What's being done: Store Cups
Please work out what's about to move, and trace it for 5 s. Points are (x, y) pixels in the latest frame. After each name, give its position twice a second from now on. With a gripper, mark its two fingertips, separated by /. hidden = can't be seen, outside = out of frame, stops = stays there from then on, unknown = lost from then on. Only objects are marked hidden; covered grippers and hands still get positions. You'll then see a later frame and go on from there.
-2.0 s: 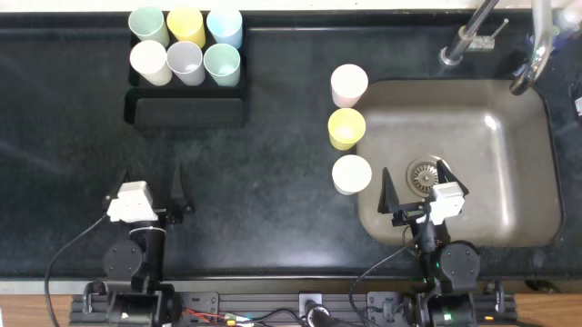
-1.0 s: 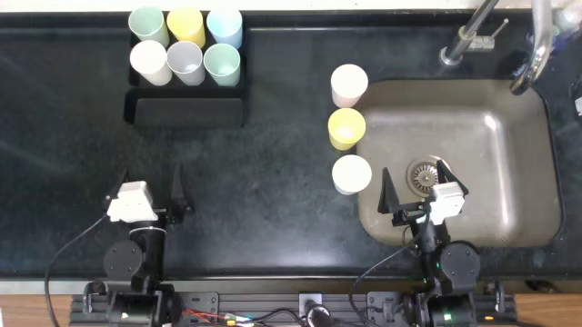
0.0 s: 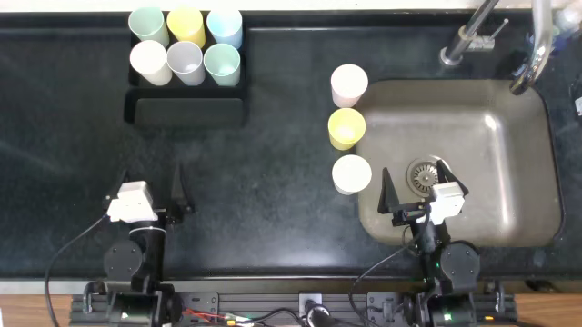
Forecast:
pink cup: (349, 85) (349, 85) (349, 85) (349, 85) (349, 85) (349, 85) (349, 86) (348, 86) (323, 61) (194, 80) (139, 85)
robot's left gripper: (128, 171)/(176, 167) (141, 169)/(188, 169) (166, 92)/(215, 103) (244, 53)/(297, 53) (302, 77)/(349, 74) (310, 84)/(353, 82) (323, 85)/(341, 84) (333, 83)/(333, 83) (309, 62)/(309, 62) (158, 95)/(158, 95) (119, 102)/(120, 101)

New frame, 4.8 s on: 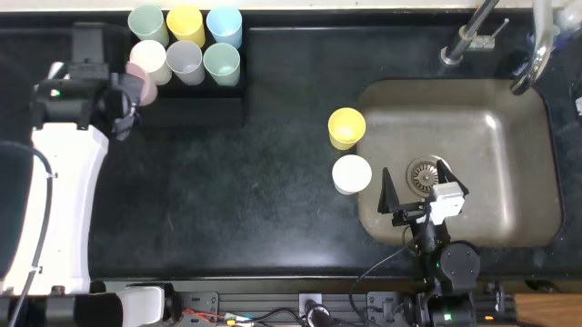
pink cup: (135, 84) (145, 86) (147, 93) (148, 101) stops
yellow cup: (346, 129) (346, 129) (346, 129) (346, 129) (346, 129) (346, 129) (346, 129) (346, 129) (346, 129) (306, 119) (255, 107)
robot's left gripper: (119, 103)/(119, 103) (134, 103)/(134, 102) (137, 108)/(137, 108) (139, 115)/(139, 114) (135, 122)/(140, 106) (134, 92)/(146, 61) (244, 96)/(285, 82) (299, 116)/(339, 113) (313, 127)/(345, 127) (333, 123)/(333, 123) (306, 80)/(306, 80)

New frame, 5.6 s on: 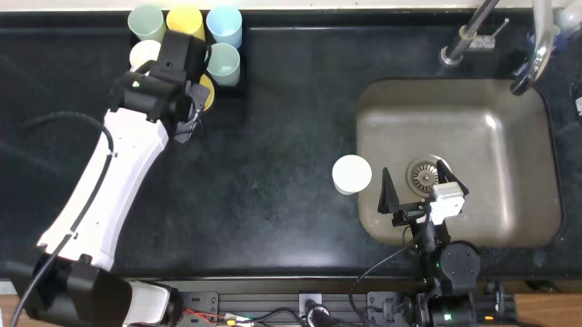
yellow cup: (194, 93) (188, 100) stops
robot's left gripper: (185, 111)/(185, 110) (181, 121)/(181, 120) (182, 120)/(183, 120) (181, 120)/(181, 119) (183, 121)/(184, 112) (163, 122)/(166, 88) (115, 87)/(129, 39) (115, 104)/(169, 108) (142, 153)/(194, 164) (150, 163)/(198, 170) (152, 167)/(199, 173)

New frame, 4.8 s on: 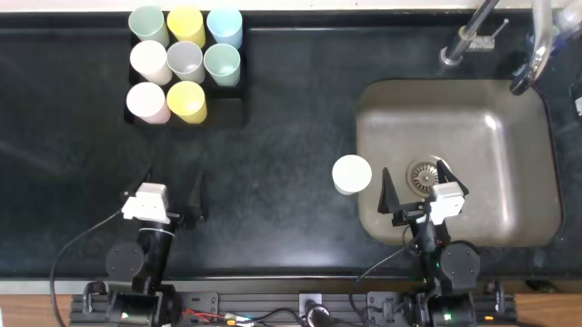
robot's right gripper: (387, 169)/(436, 161) (387, 169)/(436, 161) (387, 169)/(436, 161) (387, 169)/(436, 161) (385, 169)/(434, 161) (395, 135)/(448, 135) (375, 167)/(421, 168) (366, 170)/(411, 171) (358, 169)/(394, 164) (361, 176)/(380, 171) (368, 173)/(368, 173)

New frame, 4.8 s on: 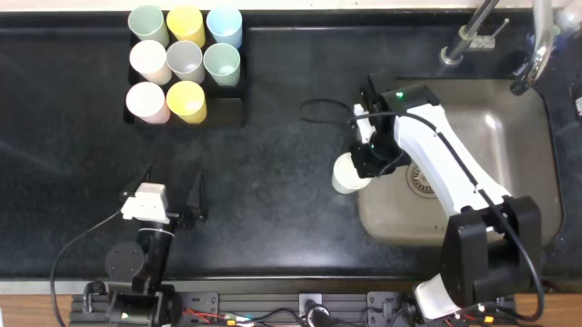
white cup: (352, 173) (349, 162) (301, 131) (254, 100) (231, 91) (229, 94) (229, 96) (227, 101) (226, 102) (223, 100) (222, 98)
robot's right gripper: (367, 174)/(369, 173) (364, 162)/(364, 162) (303, 47)/(304, 47) (257, 82)/(258, 82) (247, 95)/(248, 95) (244, 93)/(245, 93) (247, 94)/(248, 94) (243, 104)/(243, 104) (242, 105)/(246, 104) (234, 104)/(256, 101) (291, 51)/(331, 45)

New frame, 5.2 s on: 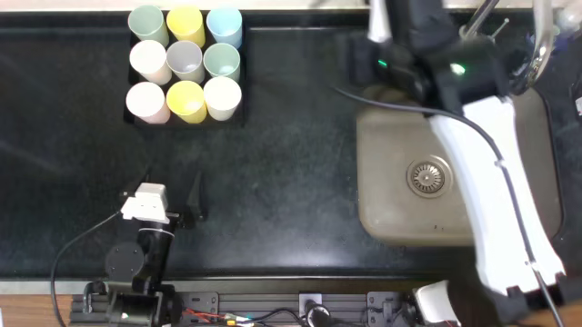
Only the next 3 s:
robot's right gripper: (341, 57)/(390, 50) (397, 137)/(453, 130) (393, 170)/(446, 161) (389, 165)/(439, 156) (385, 169)/(434, 160) (380, 171)/(428, 161) (380, 171)/(428, 161)

